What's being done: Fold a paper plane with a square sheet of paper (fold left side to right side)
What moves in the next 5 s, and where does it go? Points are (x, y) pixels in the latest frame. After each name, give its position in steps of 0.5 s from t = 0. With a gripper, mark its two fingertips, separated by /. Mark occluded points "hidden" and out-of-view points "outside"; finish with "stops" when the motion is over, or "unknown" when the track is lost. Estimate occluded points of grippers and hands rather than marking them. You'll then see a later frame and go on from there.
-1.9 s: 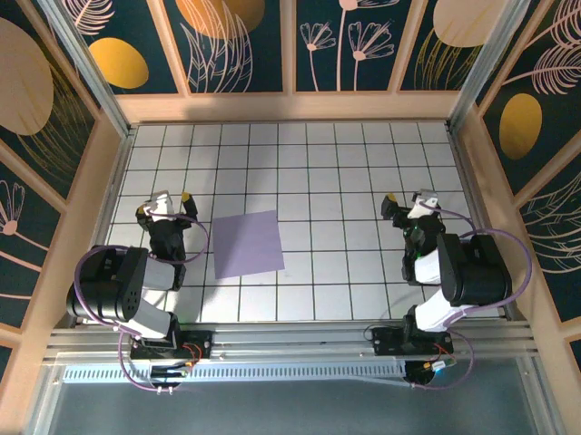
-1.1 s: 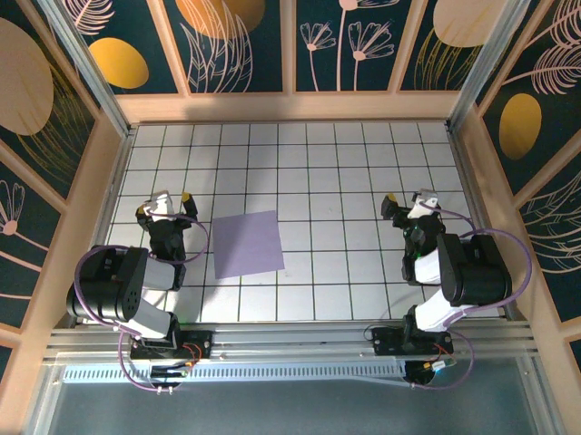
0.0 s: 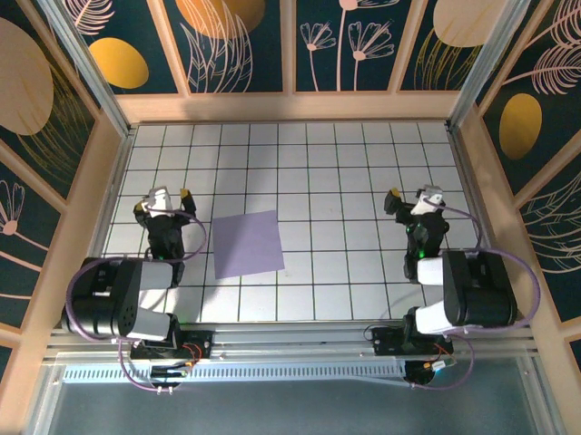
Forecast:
purple square paper: (248, 244) (248, 244) (248, 244) (248, 244) (260, 242) (293, 245) (300, 247) stops
robot's left gripper: (147, 200)/(179, 191) (148, 182)/(178, 168) (215, 222)/(237, 208) (247, 241)/(270, 228) (260, 241)/(283, 229) (301, 246)/(325, 236) (306, 225)/(329, 215) (278, 252)/(294, 245) (279, 258)/(290, 254) (279, 261)/(288, 258) (280, 264)/(288, 261)
robot's right gripper: (396, 190)/(428, 195) (400, 173)/(428, 183) (379, 188)/(401, 201) (377, 192)/(398, 207) (378, 192)/(399, 207) (378, 191)/(400, 206) (371, 194)/(393, 206) (330, 207)/(359, 212) (307, 220)/(336, 218) (306, 228)/(335, 225) (301, 234)/(330, 229)

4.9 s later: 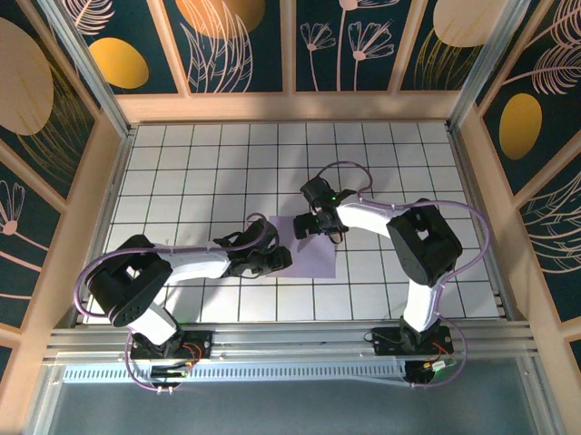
purple square paper: (300, 247) (300, 247) (300, 247) (307, 240) (323, 215) (314, 205) (299, 211) (297, 211) (296, 225) (293, 241) (289, 246)
robot's left gripper: (280, 264)/(288, 261) (281, 263)/(289, 261) (282, 262)/(291, 259) (259, 247)/(273, 238) (250, 226)/(262, 217) (267, 200)/(273, 203) (280, 198)/(282, 205) (282, 205)/(283, 207) (280, 209)/(280, 209) (275, 242)/(275, 242) (270, 245)/(270, 245)
robot's right gripper: (302, 232)/(331, 227) (298, 240)/(324, 233) (303, 243)/(318, 239) (309, 239)/(316, 238) (318, 206)/(322, 207) (310, 199)/(311, 198) (297, 207)/(297, 206) (299, 206)/(300, 205) (309, 195)/(317, 194) (327, 213)/(336, 217) (319, 237)/(320, 238)

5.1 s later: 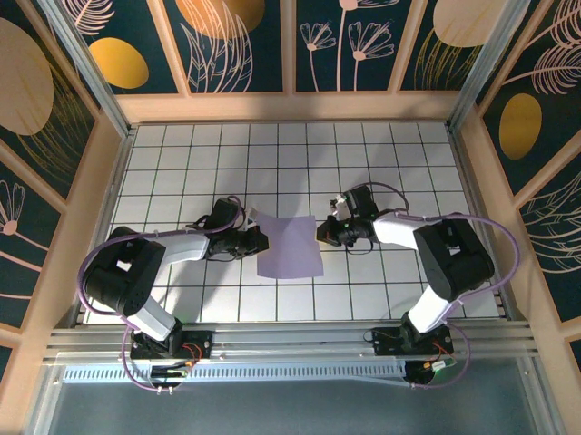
purple square paper: (288, 246) (288, 247) (295, 245) (300, 244) stops
robot's left gripper: (269, 246)/(269, 246) (269, 246)/(269, 246) (269, 242)/(280, 238) (287, 238)/(299, 234) (293, 240)/(299, 238) (294, 241)/(294, 241) (294, 241)/(294, 241) (294, 241)/(294, 241) (295, 241)/(295, 241) (286, 233)/(295, 230) (280, 240)/(292, 237)
robot's right gripper: (316, 238)/(316, 238) (314, 240)/(315, 240) (316, 241)/(317, 241) (316, 241)/(316, 241) (315, 241)/(315, 241) (314, 236)/(319, 237) (312, 232)/(323, 237) (301, 239)/(309, 243) (302, 239)/(304, 240) (306, 242)/(306, 242) (308, 241)/(308, 241)

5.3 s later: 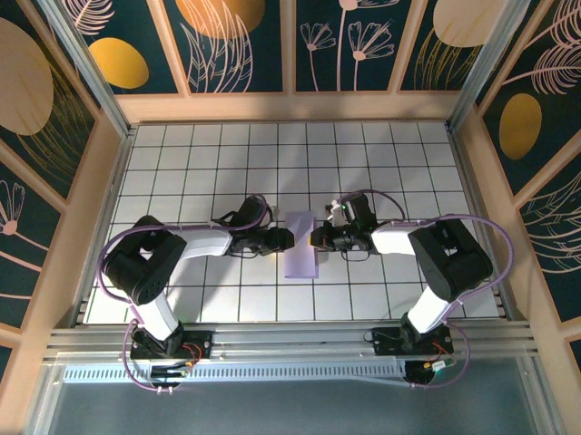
robot's right gripper: (308, 242)/(309, 242) (308, 242)/(312, 243) (320, 230)/(333, 233) (332, 221)/(346, 226) (332, 222)/(346, 227) (333, 222)/(348, 227) (334, 223)/(348, 228) (333, 224)/(348, 229) (333, 224)/(347, 229) (331, 225)/(345, 231) (328, 228)/(342, 233)

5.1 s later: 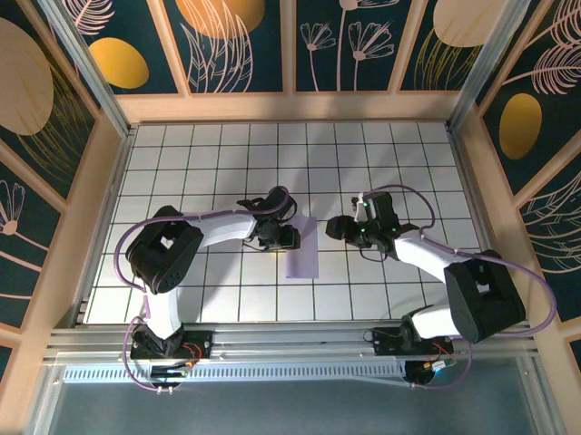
robot's left gripper: (282, 248)/(295, 247) (282, 248)/(295, 247) (282, 248)/(295, 247) (282, 248)/(295, 247) (277, 244)/(295, 243) (288, 238)/(293, 238) (294, 249)/(294, 249) (290, 250)/(290, 250) (277, 246)/(277, 246) (297, 239)/(297, 239) (294, 248)/(294, 248)
robot's right gripper: (327, 230)/(340, 234) (322, 234)/(334, 238) (311, 241)/(314, 242) (310, 248)/(312, 248) stops

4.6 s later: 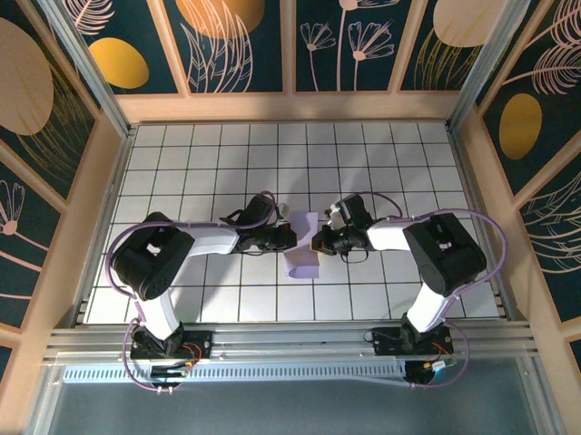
robot's left gripper: (296, 243)/(296, 243) (294, 248)/(294, 248) (294, 248)/(294, 248) (294, 248)/(294, 248) (294, 248)/(294, 248) (294, 254)/(294, 254) (289, 269)/(289, 269) (294, 255)/(295, 255) (299, 265)/(299, 265) (298, 272)/(299, 272) (295, 280)/(296, 280)
robot's right gripper: (312, 249)/(312, 249) (312, 249)/(312, 249) (311, 248)/(311, 248) (303, 229)/(303, 229) (299, 233)/(299, 233) stops

